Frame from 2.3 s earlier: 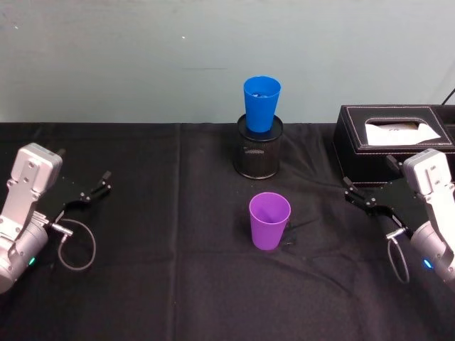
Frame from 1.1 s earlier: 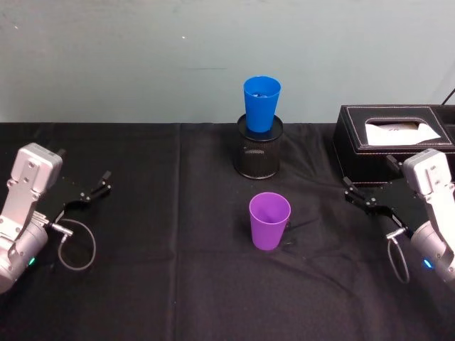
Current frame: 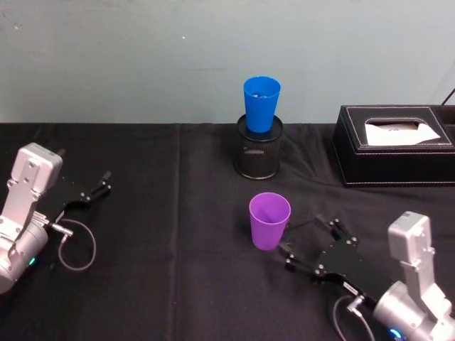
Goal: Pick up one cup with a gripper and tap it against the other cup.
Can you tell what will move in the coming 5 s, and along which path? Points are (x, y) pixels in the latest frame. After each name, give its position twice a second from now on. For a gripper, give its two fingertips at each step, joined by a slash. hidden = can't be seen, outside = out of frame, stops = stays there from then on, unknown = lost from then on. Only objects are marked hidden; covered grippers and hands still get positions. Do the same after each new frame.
purple plastic cup: (269, 220) (269, 220) (269, 220) (269, 217) (272, 200) (275, 184) (277, 160) (277, 156) stops
robot's right gripper: (281, 247)/(315, 219) (259, 228)/(292, 201) (246, 218)/(279, 193) (247, 217)/(278, 193) (250, 214)/(275, 195) (254, 180)/(280, 160) (255, 149)/(281, 129) stops

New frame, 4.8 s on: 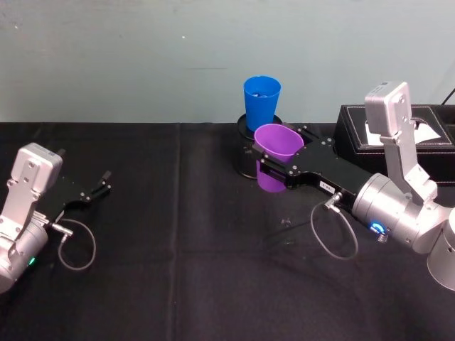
purple plastic cup: (277, 156) (277, 156) (277, 156) (277, 156) (275, 159) (269, 169) (266, 156) (266, 141) (267, 132) (266, 126) (266, 121)
robot's right gripper: (255, 150)/(281, 129) (255, 150)/(281, 129) (255, 150)/(281, 129) (255, 149)/(281, 129) (255, 150)/(281, 129) (247, 167)/(272, 148) (246, 148)/(271, 130) (247, 131)/(271, 116) (248, 124)/(273, 109) (248, 117)/(272, 102) (247, 111)/(271, 97)

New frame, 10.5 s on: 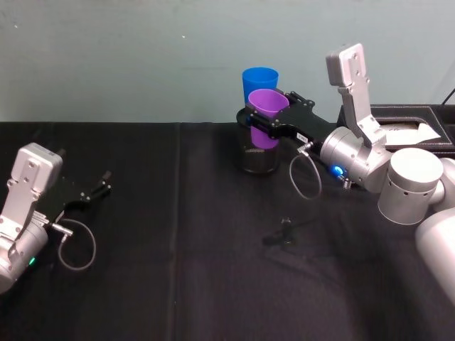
purple plastic cup: (267, 117) (267, 117) (267, 117) (267, 117) (267, 117) (264, 118) (256, 149) (261, 183) (268, 209) (272, 214) (270, 215)
blue plastic cup: (260, 94) (260, 94) (260, 94) (260, 94) (260, 94) (261, 97) (261, 102) stops
robot's right gripper: (248, 108)/(273, 94) (248, 108)/(273, 94) (248, 108)/(273, 94) (248, 108)/(273, 94) (248, 108)/(273, 94) (248, 108)/(273, 94) (233, 138)/(258, 121) (243, 180)/(269, 161) (247, 205)/(274, 187) (252, 207)/(279, 191) (249, 208)/(280, 190)

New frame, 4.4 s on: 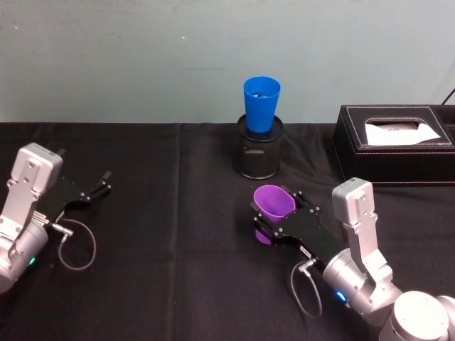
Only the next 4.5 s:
robot's right gripper: (252, 206)/(280, 190) (251, 208)/(278, 191) (249, 199)/(287, 177) (282, 170)/(325, 154) (319, 180)/(362, 172) stops

